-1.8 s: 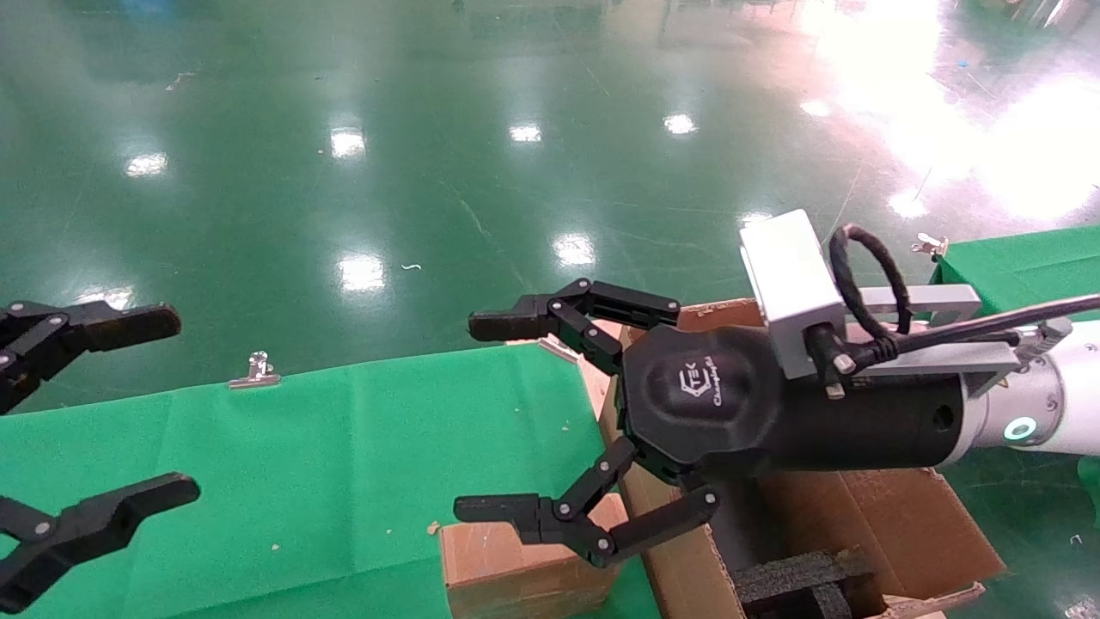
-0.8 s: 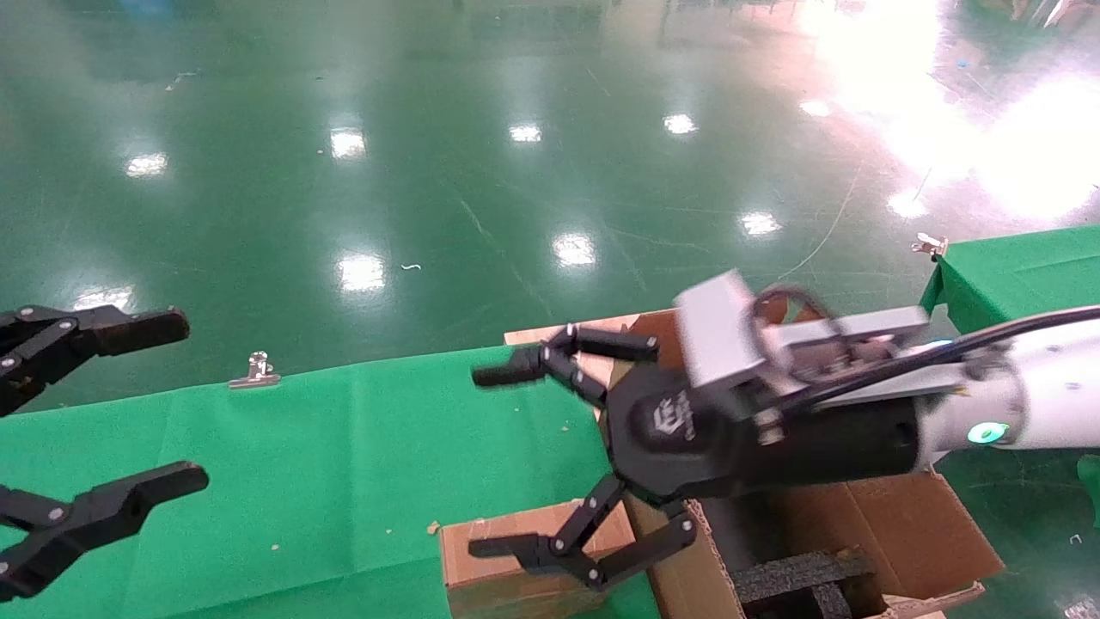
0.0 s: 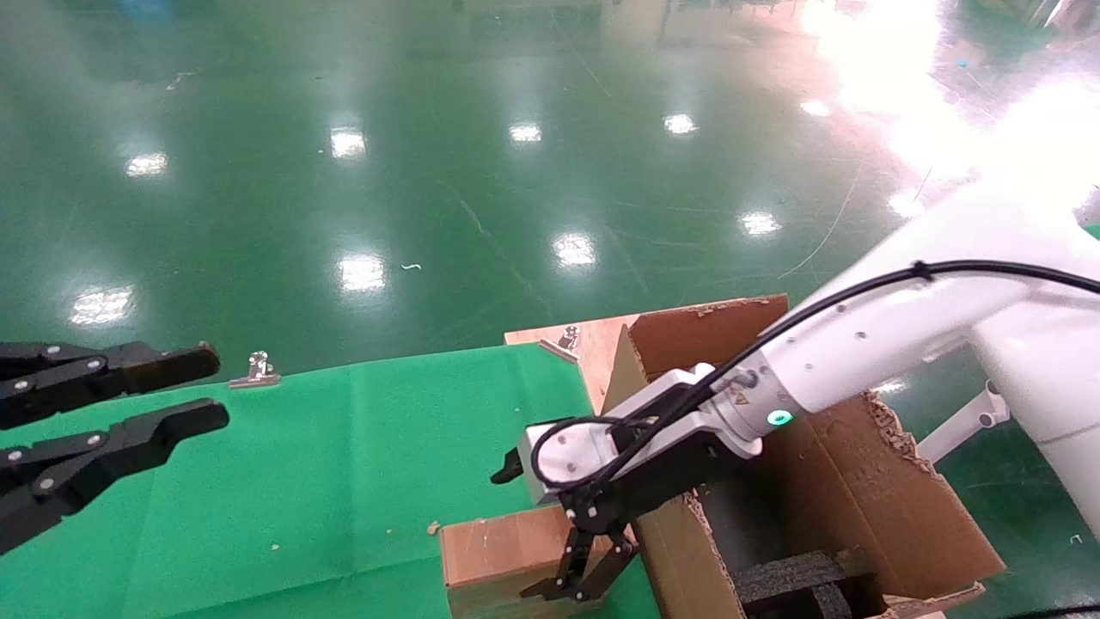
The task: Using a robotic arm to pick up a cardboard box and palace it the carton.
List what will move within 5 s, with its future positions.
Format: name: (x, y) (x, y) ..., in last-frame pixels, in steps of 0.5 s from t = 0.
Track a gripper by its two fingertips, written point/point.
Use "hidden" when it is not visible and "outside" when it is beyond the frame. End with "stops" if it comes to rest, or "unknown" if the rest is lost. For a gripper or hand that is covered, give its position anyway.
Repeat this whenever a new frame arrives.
small cardboard box: (533, 561) (533, 561) (533, 561) (532, 559) (527, 545) (515, 428) (571, 252) (773, 260) (887, 341) (894, 400) (880, 433)
robot's left gripper: (126, 427)/(115, 365) (128, 404)/(125, 383) (128, 407)/(123, 380) (123, 433)/(111, 360) (106, 469)/(86, 339) (95, 485)/(73, 332) stops
robot's right gripper: (525, 573)/(500, 483) (546, 567)/(514, 487) (546, 569)/(512, 490) (541, 567)/(512, 495) (531, 556)/(512, 510) (510, 444)/(501, 411) (555, 253)/(552, 223) (774, 220)/(778, 196) (885, 299)/(895, 285) (900, 363)/(912, 356) (884, 391)/(896, 385)

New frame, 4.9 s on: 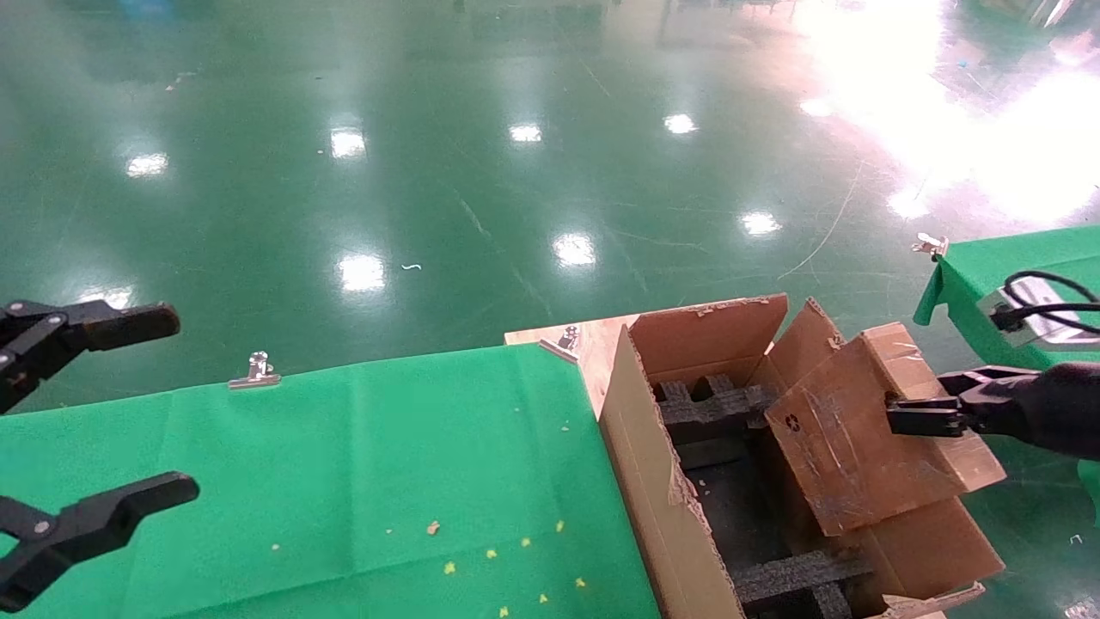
small cardboard box: (882, 430) (872, 446) (857, 454) (840, 459) (826, 466) (820, 475) (815, 481) (801, 493) (787, 506) stops
robot's right gripper: (888, 387)/(901, 381) (874, 405)/(887, 400) (865, 408)/(878, 403) (841, 416)/(853, 411) (818, 424)/(829, 418) (807, 445)/(817, 439) (800, 454)/(810, 448) (799, 454)/(815, 444) (798, 438)/(829, 418) (739, 332)/(777, 289) (622, 293)/(649, 222)

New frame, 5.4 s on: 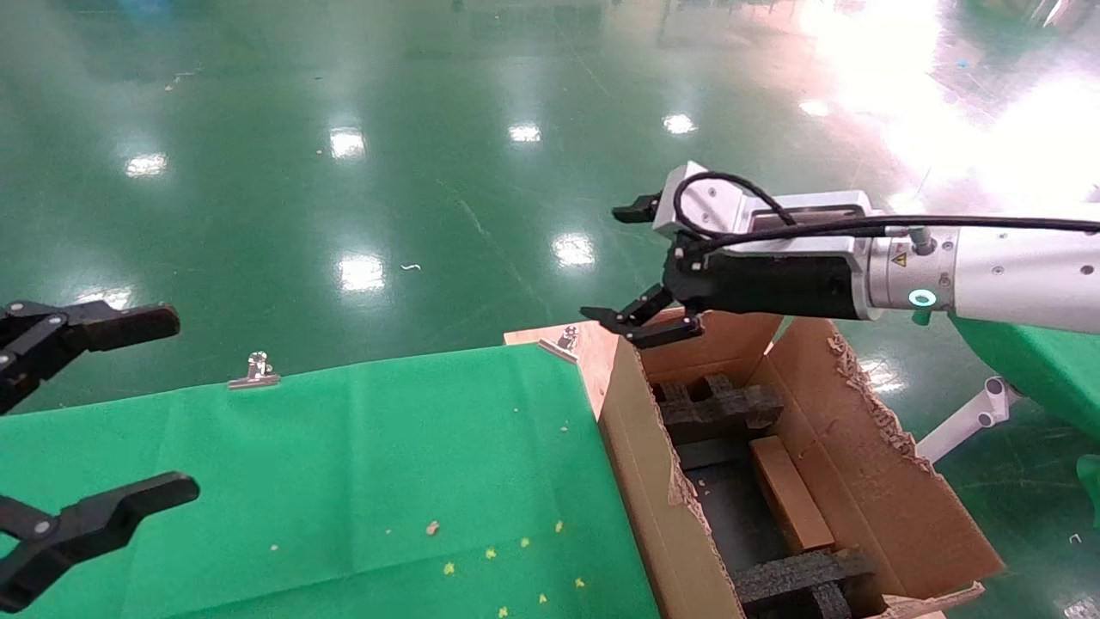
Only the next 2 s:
robot's right gripper: (594, 307)/(618, 231) (542, 345)/(565, 263) (502, 382)/(523, 289) (478, 425)/(493, 312) (481, 473)/(487, 332)

